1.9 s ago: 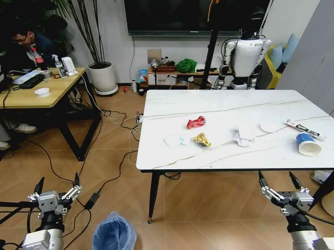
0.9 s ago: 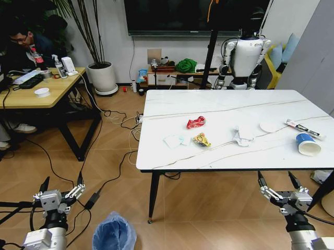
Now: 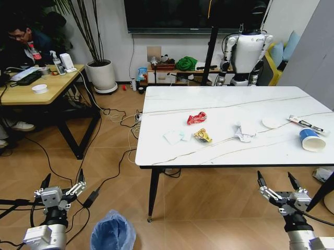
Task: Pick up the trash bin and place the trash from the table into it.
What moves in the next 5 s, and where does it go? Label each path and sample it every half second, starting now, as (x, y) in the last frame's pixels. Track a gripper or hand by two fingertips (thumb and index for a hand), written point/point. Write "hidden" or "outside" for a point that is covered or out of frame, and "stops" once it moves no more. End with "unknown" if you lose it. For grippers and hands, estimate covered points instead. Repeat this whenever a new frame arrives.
trash bin with blue liner: (113, 235) (112, 234) (111, 233) (110, 232) (109, 231) (108, 230) (107, 229) (106, 228) (105, 227) (103, 226) (102, 225)
yellow snack wrapper: (202, 135) (204, 132) (204, 129) (205, 126) (206, 122) (207, 119) (207, 115) (208, 111) (209, 107) (210, 102) (211, 98)
robot's left gripper: (51, 175)/(80, 171) (54, 179)/(82, 174) (55, 182)/(83, 177) (56, 185)/(84, 180) (56, 192)/(83, 187) (55, 196)/(82, 191) (56, 198)/(83, 193) (57, 199)/(84, 194) (58, 201)/(84, 195) stops
robot's right gripper: (286, 172)/(260, 172) (285, 172)/(260, 172) (284, 172)/(259, 172) (284, 172)/(258, 171) (278, 174)/(253, 174) (270, 174)/(247, 174) (270, 177)/(246, 178) stops

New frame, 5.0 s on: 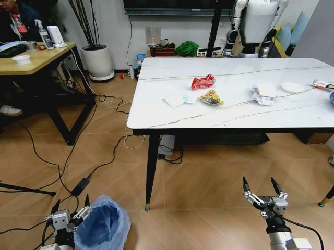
trash bin with blue liner: (102, 225) (101, 224) (101, 223) (100, 222) (99, 221) (99, 221) (99, 221) (99, 222) (101, 223) (104, 223) (114, 218)
yellow snack wrapper: (211, 98) (213, 93) (214, 88) (215, 84) stops
robot's left gripper: (60, 201)/(86, 196) (59, 203)/(85, 198) (58, 204)/(84, 198) (59, 204)/(85, 199) (58, 213)/(84, 206) (53, 219)/(77, 210) (62, 231)/(84, 222) (66, 231)/(83, 223) (73, 230)/(78, 228) (77, 230)/(77, 230) (86, 210)/(86, 210)
robot's right gripper: (269, 178)/(245, 178) (267, 178)/(243, 178) (267, 178)/(243, 179) (265, 178)/(242, 179) (259, 179)/(236, 179) (251, 184)/(229, 185) (253, 185)/(231, 185) (253, 185)/(231, 186) (254, 184)/(232, 184) stops

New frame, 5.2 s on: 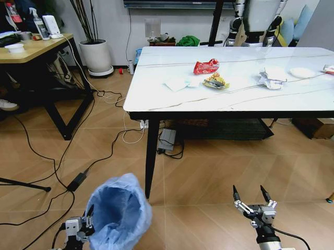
trash bin with blue liner: (119, 215) (136, 213) (144, 213) (150, 215) (153, 215) (152, 214) (151, 213) (149, 211) stops
yellow snack wrapper: (216, 81) (216, 81) (216, 81) (216, 81) (215, 83) (214, 88) (213, 93) (211, 98) (210, 103) (209, 107) (208, 111)
robot's left gripper: (93, 206)/(93, 206) (110, 203)/(110, 203) (115, 200)/(115, 200) (124, 207)/(125, 207) (121, 207)/(121, 207) (122, 206)/(122, 206) (120, 206)/(121, 206) (119, 205)/(119, 205) stops

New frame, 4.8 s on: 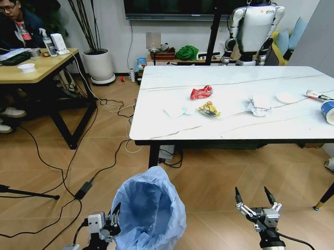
yellow snack wrapper: (209, 109) (208, 113) (207, 117) (206, 121) (205, 124) (205, 128) (204, 131) (203, 134) (202, 137) (201, 140) (201, 141)

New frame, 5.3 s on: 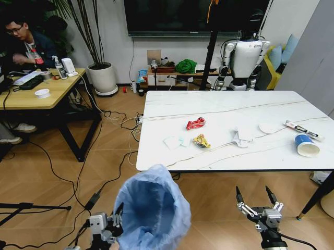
trash bin with blue liner: (152, 210) (161, 219) (154, 225) (153, 224) (149, 220) (147, 218) (145, 216) (143, 214) (141, 212) (143, 212) (152, 214)
yellow snack wrapper: (201, 141) (201, 141) (201, 141) (201, 141) (201, 141) (201, 141) (201, 141) (200, 140) (198, 140) (200, 139) (213, 129)
human hand: (16, 55)/(13, 57) (30, 33)/(27, 33) (31, 34)/(28, 33) (33, 33)/(31, 30) (35, 33)/(33, 30) stops
robot's left gripper: (121, 205)/(121, 205) (128, 215)/(128, 215) (122, 219)/(122, 219) (122, 220)/(122, 219) (117, 216)/(117, 216) (115, 215)/(115, 215) (114, 214)/(114, 214) (111, 213)/(112, 213) (111, 211)/(111, 211) (111, 210)/(111, 210) (122, 214)/(122, 214)
robot's right gripper: (264, 186)/(238, 188) (266, 185)/(241, 188) (261, 163)/(239, 167) (237, 142)/(220, 146) (214, 140)/(199, 143) (211, 141)/(197, 144) (208, 135)/(194, 139) (203, 136)/(191, 140) (200, 139)/(195, 141) (200, 141)/(200, 141) (222, 125)/(222, 125)

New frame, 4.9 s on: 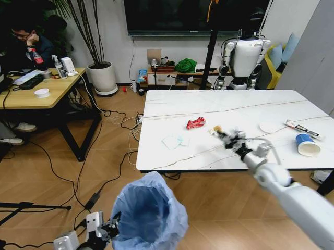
trash bin with blue liner: (150, 215) (159, 213) (166, 209) (173, 206) (179, 207) (185, 206) (181, 207) (178, 205) (175, 203) (171, 205) (164, 212)
yellow snack wrapper: (216, 131) (202, 124) (193, 151) (185, 173) (185, 173) (185, 181) (185, 190) (180, 199) (174, 208) (172, 220) (164, 232)
robot's left gripper: (118, 214)/(118, 214) (129, 210)/(129, 210) (138, 201)/(138, 201) (142, 198)/(142, 198) (149, 198)/(149, 198) (156, 196)/(156, 196) (153, 198)/(153, 198) (150, 196)/(150, 196) (146, 195)/(146, 195) (143, 198)/(143, 198) (134, 211)/(134, 211)
robot's right gripper: (218, 132)/(218, 132) (202, 127)/(201, 127) (185, 171)/(185, 171) (185, 169)/(185, 170) (186, 168)/(186, 168) (184, 173)/(183, 176) (186, 166)/(182, 184) (183, 166)/(175, 191) (191, 162)/(184, 185) (198, 146)/(189, 166) (205, 132)/(191, 141)

